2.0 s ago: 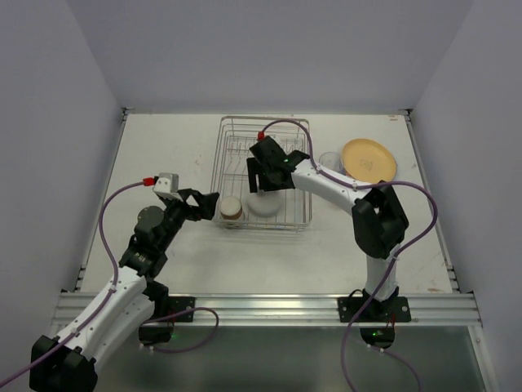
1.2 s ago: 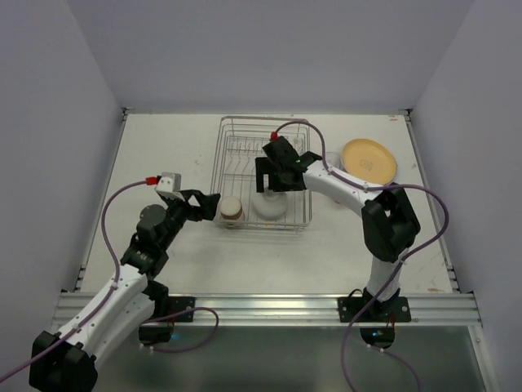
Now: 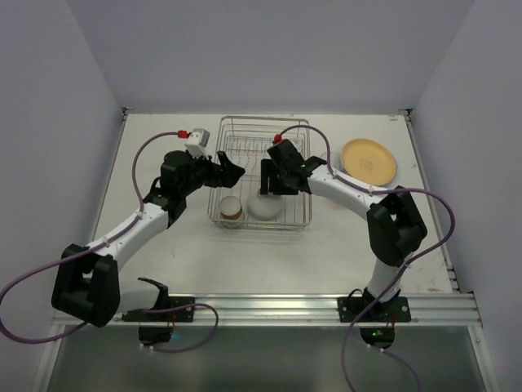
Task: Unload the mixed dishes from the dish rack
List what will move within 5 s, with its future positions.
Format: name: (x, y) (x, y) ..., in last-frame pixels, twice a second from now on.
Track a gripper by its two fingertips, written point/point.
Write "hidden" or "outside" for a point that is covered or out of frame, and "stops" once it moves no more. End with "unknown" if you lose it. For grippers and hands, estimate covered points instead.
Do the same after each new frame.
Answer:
white bowl: (265, 203) (261, 195) stops
robot's left gripper: (221, 166)/(243, 169) (225, 166)/(246, 170) (220, 159)/(242, 165) (213, 174)/(239, 178) (216, 194)/(242, 201) (219, 196)/(244, 203) (216, 196)/(242, 203) (216, 193)/(243, 199) (176, 178)/(204, 175) (162, 179)/(190, 176) (155, 178)/(183, 175)
robot's right gripper: (262, 192)/(281, 192) (263, 179)/(279, 181) (268, 174)/(291, 176) (272, 183)/(299, 183) (280, 184)/(307, 184) (281, 188)/(308, 189) (281, 189)/(309, 189) (276, 190)/(302, 190) (247, 201)/(273, 196) (221, 205)/(248, 196) (218, 210)/(244, 199)

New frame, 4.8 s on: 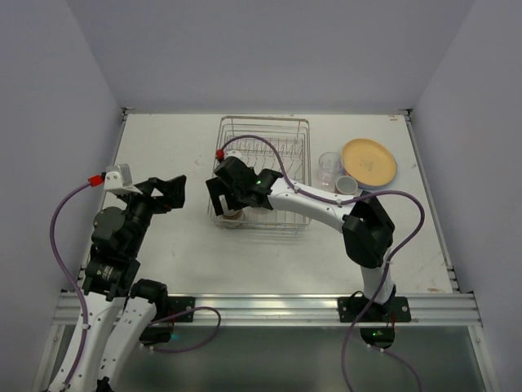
white cup with brown band: (232, 212) (233, 212) (237, 205) (240, 187) (243, 181) (244, 185) (241, 188) (239, 190) (238, 190) (237, 189) (222, 170)
robot's left gripper: (155, 178)/(183, 175) (156, 178)/(184, 175) (159, 178)/(187, 175) (167, 177)/(194, 179) (210, 181)/(226, 195) (224, 188)/(229, 206) (228, 191)/(230, 207) (227, 192)/(228, 199) (227, 195)/(227, 195) (227, 197)/(227, 197) (216, 173)/(216, 173)
robot's right gripper: (218, 208)/(245, 198) (223, 209)/(242, 201) (226, 202)/(246, 195) (247, 168)/(264, 168) (246, 176)/(257, 173) (249, 182)/(258, 175) (245, 186)/(253, 179) (244, 188)/(251, 180) (245, 192)/(251, 182) (249, 196)/(261, 183) (262, 201)/(277, 188)

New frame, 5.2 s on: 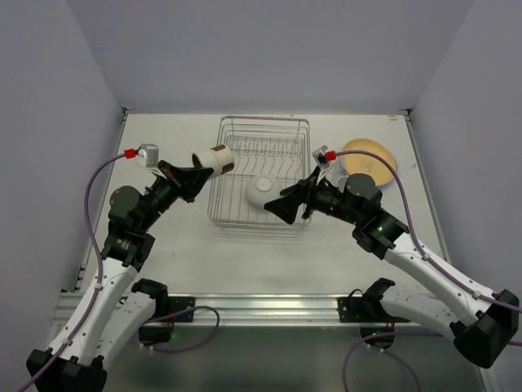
white cup with brown band: (214, 161) (179, 128) (163, 129) (158, 143) (161, 152) (164, 154) (164, 154) (164, 154) (164, 154) hidden hidden
robot's left gripper: (211, 167)/(211, 167) (182, 123)/(182, 123) (169, 124)/(169, 124) (164, 140)/(165, 140) (168, 148)/(169, 148) (170, 150)/(172, 150) (168, 150)/(177, 150) (155, 133)/(183, 129) (187, 150)/(212, 143) (206, 155)/(229, 152) (197, 158)/(221, 153)
robot's right gripper: (265, 204)/(281, 191) (272, 211)/(288, 198) (270, 202)/(288, 189) (258, 198)/(277, 186) (258, 198)/(277, 185) (256, 198)/(275, 186) (256, 198)/(275, 186) (253, 194)/(274, 185) (254, 187)/(278, 181) stops

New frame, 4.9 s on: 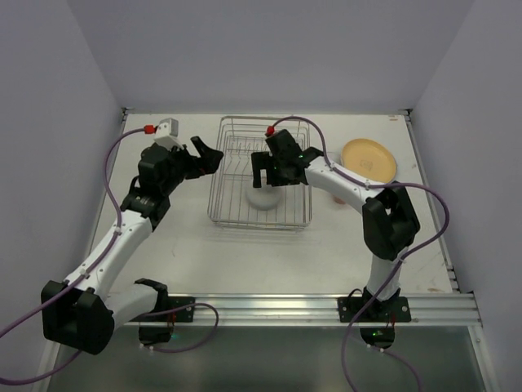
white bowl: (263, 192) (266, 192) (265, 190) (264, 189) (265, 189) (263, 190) (260, 192) (262, 192) (265, 191) (269, 190) (274, 187)
robot's left gripper: (197, 157)/(221, 153) (199, 161)/(222, 157) (204, 164)/(227, 161) (212, 165)/(234, 163) (229, 176)/(246, 174) (236, 182)/(253, 177) (243, 186)/(257, 180) (250, 185)/(259, 180) (254, 185)/(258, 183) (263, 184)/(265, 183) (274, 182)/(274, 182)
robot's right gripper: (255, 185)/(281, 182) (257, 185)/(284, 183) (256, 184)/(281, 184) (259, 182)/(282, 186) (262, 181)/(283, 188) (262, 179)/(280, 188) (261, 180)/(279, 189) (262, 179)/(279, 189) (262, 179)/(280, 189) (267, 174)/(285, 183) (277, 163)/(298, 171)

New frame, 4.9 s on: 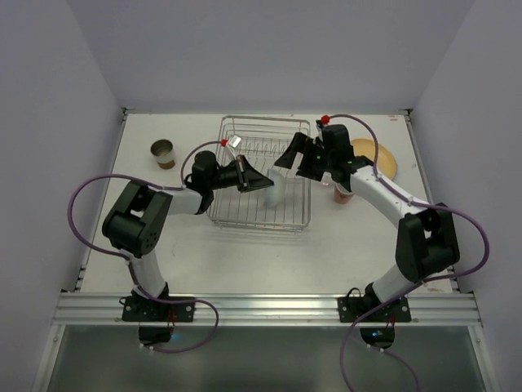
white bowl: (273, 188) (277, 184) (262, 167) (219, 155) (184, 163) (169, 180) (164, 189) stops
robot's left gripper: (273, 182)/(273, 182) (276, 178)/(276, 178) (272, 163)/(272, 163) (227, 151)/(227, 151) (193, 153)/(193, 153) (181, 174)/(182, 174) (177, 180)/(177, 180) (175, 179)/(177, 178) (172, 171)/(176, 169) (167, 160)/(181, 154) (168, 161)/(186, 155)
robot's right gripper: (277, 163)/(297, 172) (287, 154)/(309, 162) (293, 161)/(316, 168) (294, 164)/(316, 172) (293, 164)/(315, 170) (292, 167)/(314, 173) (291, 167)/(312, 173) (290, 167)/(312, 173) (290, 168)/(312, 174) (291, 167)/(312, 174) (299, 166)/(321, 169)

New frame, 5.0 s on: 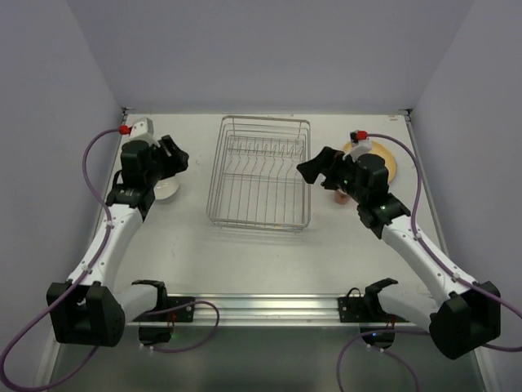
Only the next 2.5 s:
robot's left gripper: (168, 161)/(186, 155) (171, 165)/(196, 160) (177, 168)/(201, 165) stops
robot's right gripper: (299, 166)/(321, 169) (318, 174)/(342, 178) (335, 182)/(360, 188) stops

